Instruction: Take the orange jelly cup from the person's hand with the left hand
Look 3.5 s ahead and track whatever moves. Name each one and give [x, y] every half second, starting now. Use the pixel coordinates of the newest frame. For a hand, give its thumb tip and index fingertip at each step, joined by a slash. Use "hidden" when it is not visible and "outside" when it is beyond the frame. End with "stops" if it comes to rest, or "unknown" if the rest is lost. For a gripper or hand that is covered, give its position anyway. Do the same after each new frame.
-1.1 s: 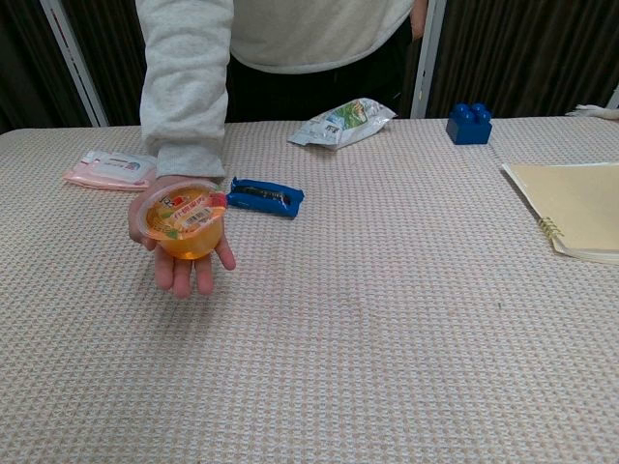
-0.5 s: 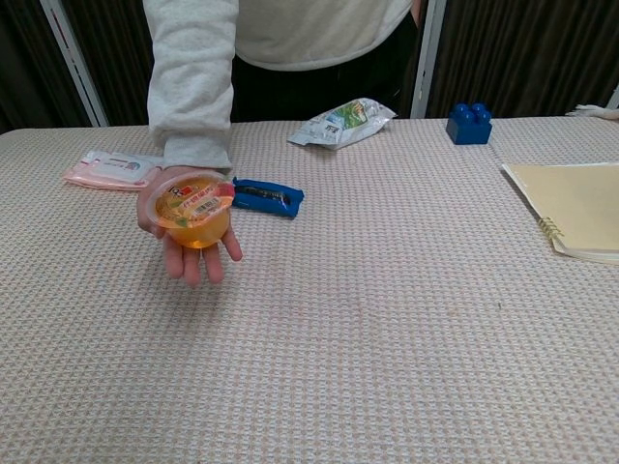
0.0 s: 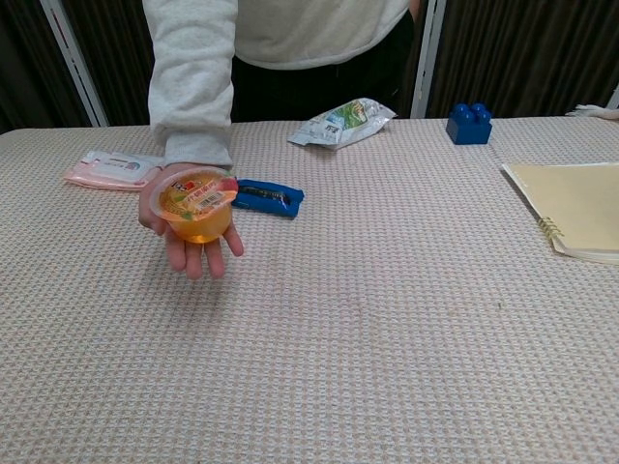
orange jelly cup: [194, 204] [196, 202] [193, 202] [193, 201] [190, 186] [155, 168] [27, 238] [31, 299]
robot hand: outside outside [175, 234]/[221, 152] [210, 229]/[238, 167] [214, 212]/[231, 168] [175, 197]/[197, 154] [33, 268]/[68, 220] [31, 322]/[81, 263]
human hand: [160, 233]/[177, 270] [151, 234]/[177, 267] [144, 234]/[176, 266] [144, 238]/[181, 266] [146, 238]/[187, 266] [145, 240]/[190, 264] [140, 240]/[184, 264] [136, 242]/[179, 267]

